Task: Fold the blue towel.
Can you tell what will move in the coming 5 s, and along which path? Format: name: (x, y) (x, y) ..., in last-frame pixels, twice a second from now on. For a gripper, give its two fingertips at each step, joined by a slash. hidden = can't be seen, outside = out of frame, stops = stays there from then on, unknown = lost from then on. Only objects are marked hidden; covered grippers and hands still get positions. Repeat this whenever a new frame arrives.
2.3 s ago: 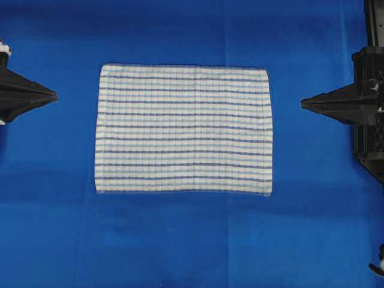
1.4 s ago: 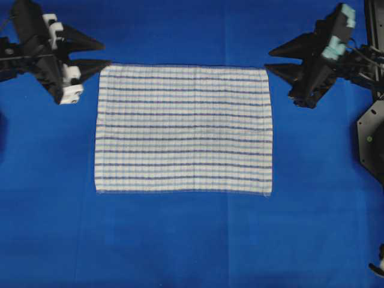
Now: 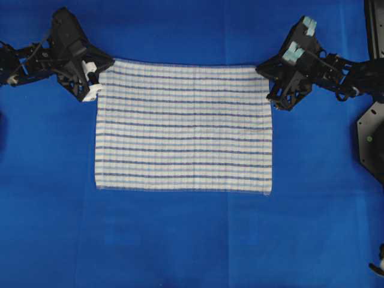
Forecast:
blue and white striped towel: (184, 127) (184, 137) (184, 147) (184, 155) stops
robot's left gripper: (111, 61)/(113, 64) (115, 65)/(116, 68) (114, 105)/(114, 109) (101, 141)/(101, 145) (102, 156)/(101, 160) (108, 162)/(108, 166) (109, 145)/(104, 182) (114, 116)/(115, 148) (116, 116)/(119, 144) (117, 130)/(117, 133) (116, 128)/(116, 131)
robot's right gripper: (259, 71)/(261, 69) (261, 73)/(263, 71) (270, 103)/(271, 100) (271, 140)/(272, 137) (263, 155)/(263, 153) (260, 166)/(260, 162) (258, 179)/(262, 148) (259, 149)/(266, 119) (255, 145)/(266, 119) (260, 134)/(260, 132) (260, 135)/(261, 133)

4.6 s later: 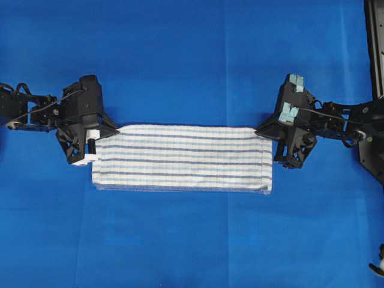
blue and white striped towel: (182, 158) (184, 157) (191, 148) (207, 133) (223, 117) (223, 113) (212, 116) (203, 117) (197, 117) (192, 119) (190, 121)
robot's left gripper: (117, 130)/(117, 133) (117, 128)/(117, 132) (127, 143)/(127, 146) (171, 164)/(172, 167) (224, 172)/(225, 176) (238, 176)/(239, 179) (207, 172)/(208, 175) (198, 173)/(199, 175) (194, 163)/(200, 185) (174, 164)/(182, 191) (154, 123)/(158, 155)
robot's right gripper: (260, 134)/(260, 132) (261, 135)/(261, 133) (254, 113)/(254, 111) (229, 53)/(230, 51) (225, 24)/(226, 23) (223, 27)/(223, 26) (201, 30)/(202, 29) (186, 33)/(186, 31) (181, 44)/(187, 32) (175, 52)/(188, 21) (201, 55)/(216, 21)

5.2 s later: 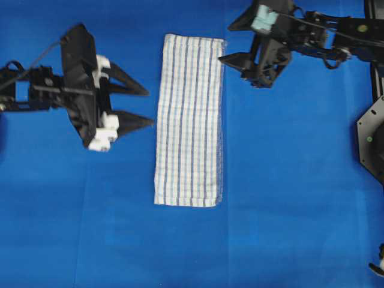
blue and white striped towel: (190, 121) (190, 121) (190, 121) (190, 121) (190, 120) (190, 119) (189, 117) (189, 121) (189, 136) (188, 152) (188, 157)
robot's left gripper: (147, 92)/(153, 124) (139, 64)/(147, 96) (152, 22)/(165, 52) (164, 16)/(179, 41) (166, 27)/(178, 46) (174, 39)/(176, 43) (176, 29)/(178, 33) (171, 42)/(173, 47) (170, 104)/(171, 109) (170, 160)/(170, 165) (169, 175)/(169, 180)
robot's right gripper: (217, 59)/(233, 26) (238, 65)/(254, 34) (221, 47)/(240, 20) (214, 46)/(235, 25) (216, 48)/(231, 35) (219, 46)/(222, 43) (216, 40)/(219, 37) (213, 49)/(216, 45) (217, 104)/(219, 99) (213, 148)/(214, 143) (214, 160)/(215, 154)

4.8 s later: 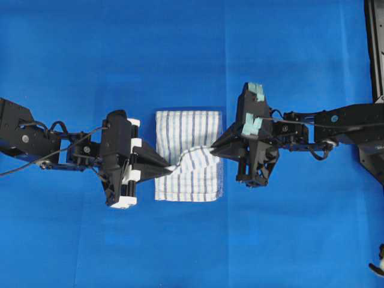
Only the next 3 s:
robot's left gripper: (170, 167)/(170, 172) (169, 181)/(169, 186) (169, 172)/(168, 195) (156, 157)/(152, 198) (113, 125)/(107, 167) (71, 112)/(62, 155) (58, 114)/(50, 154)
robot's right gripper: (213, 154)/(214, 149) (214, 168)/(216, 162) (212, 179)/(217, 155) (217, 182)/(219, 145) (258, 159)/(257, 118) (306, 151)/(301, 109) (312, 152)/(308, 112)

